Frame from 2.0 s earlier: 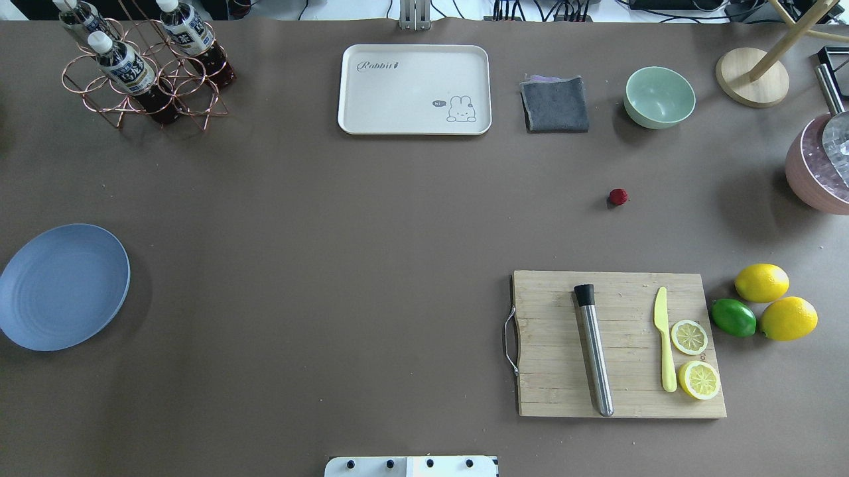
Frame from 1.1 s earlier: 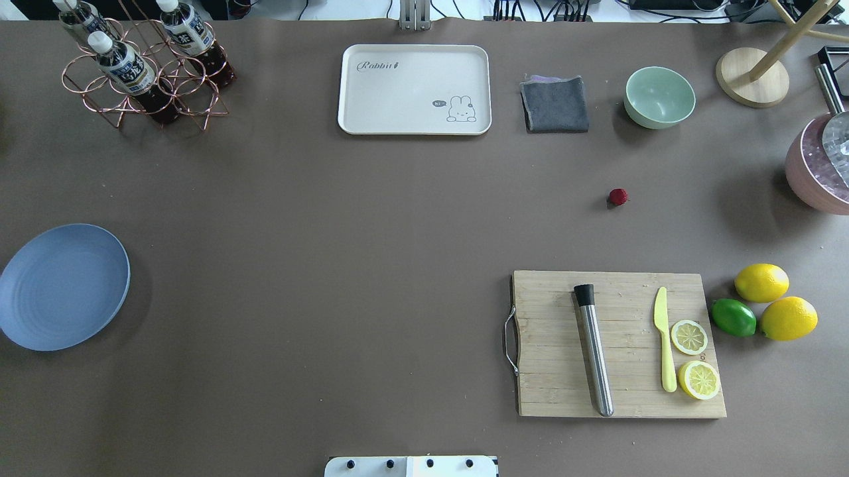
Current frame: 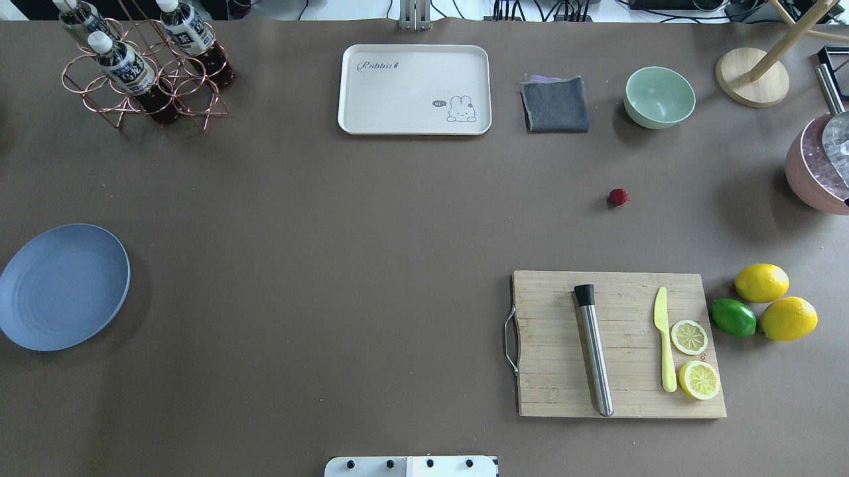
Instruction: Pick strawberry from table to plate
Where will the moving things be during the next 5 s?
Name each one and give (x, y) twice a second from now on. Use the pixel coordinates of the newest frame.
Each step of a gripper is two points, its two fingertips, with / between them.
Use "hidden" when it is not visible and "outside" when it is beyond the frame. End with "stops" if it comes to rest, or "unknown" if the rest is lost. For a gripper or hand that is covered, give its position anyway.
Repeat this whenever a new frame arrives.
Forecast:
blue plate: (62, 288) (62, 288) (62, 288) (62, 288) (62, 288) (62, 288) (62, 288) (67, 286) (114, 265) (178, 240) (284, 234)
robot's left gripper: outside outside outside outside outside/(8, 272) outside/(13, 276) outside/(14, 280) (7, 278)/(9, 278) (50, 258)/(52, 258) (134, 231)/(136, 231) (226, 243)/(228, 242)
robot's right gripper: outside (847, 209)/outside (838, 206)/outside (832, 207)/outside (828, 208)/outside (824, 209)/outside (823, 210)/outside (818, 207)/outside (735, 188)/(780, 179) (656, 181)/(699, 169) (613, 189)/(651, 180)

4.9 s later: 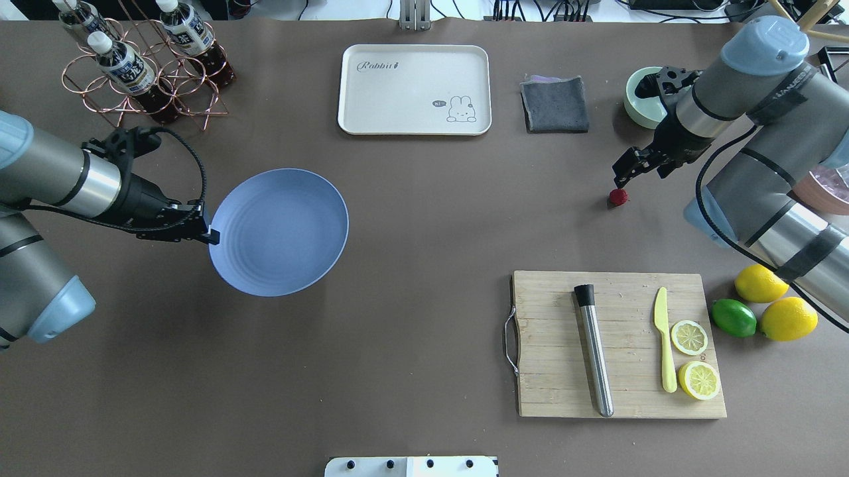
blue plate: (279, 232) (312, 246) (344, 261) (374, 274) (389, 277) (406, 277) (423, 277) stops
red strawberry: (617, 197) (617, 197) (617, 197) (615, 197) (592, 204) (545, 219) (497, 233) (456, 270) (433, 295) (422, 293) (417, 296)
robot's left gripper: (213, 240)/(215, 240) (265, 256)/(267, 256) (289, 275)/(291, 275) (310, 284)/(312, 283) (333, 286)/(335, 286) (352, 290)/(354, 290) (360, 286)/(368, 284) (317, 262)/(363, 249) (263, 233)/(308, 220) (245, 226)/(290, 212) (217, 217)/(263, 204)
robot's right gripper: (619, 186)/(658, 177) (602, 198)/(638, 190) (601, 202)/(631, 195) (605, 203)/(619, 200) (587, 194)/(601, 191) (543, 197)/(558, 196) (481, 239)/(497, 239) (440, 277)/(457, 277) (424, 298)/(441, 297) (411, 291)/(434, 291) (442, 241)/(491, 246)

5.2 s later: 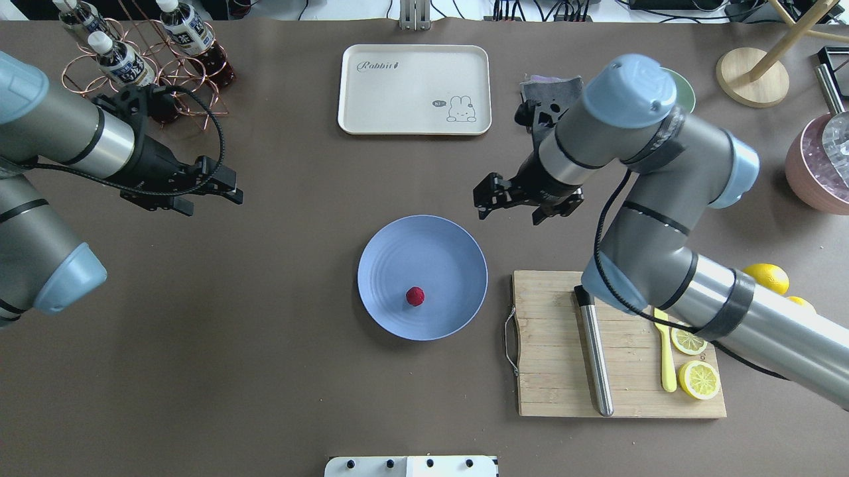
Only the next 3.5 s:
robot's left gripper: (190, 208)/(236, 197) (81, 187)/(126, 182) outside/(19, 196) outside outside outside outside outside
robot's right gripper: (483, 215)/(532, 220) (637, 157)/(686, 155) (833, 131)/outside outside outside stops

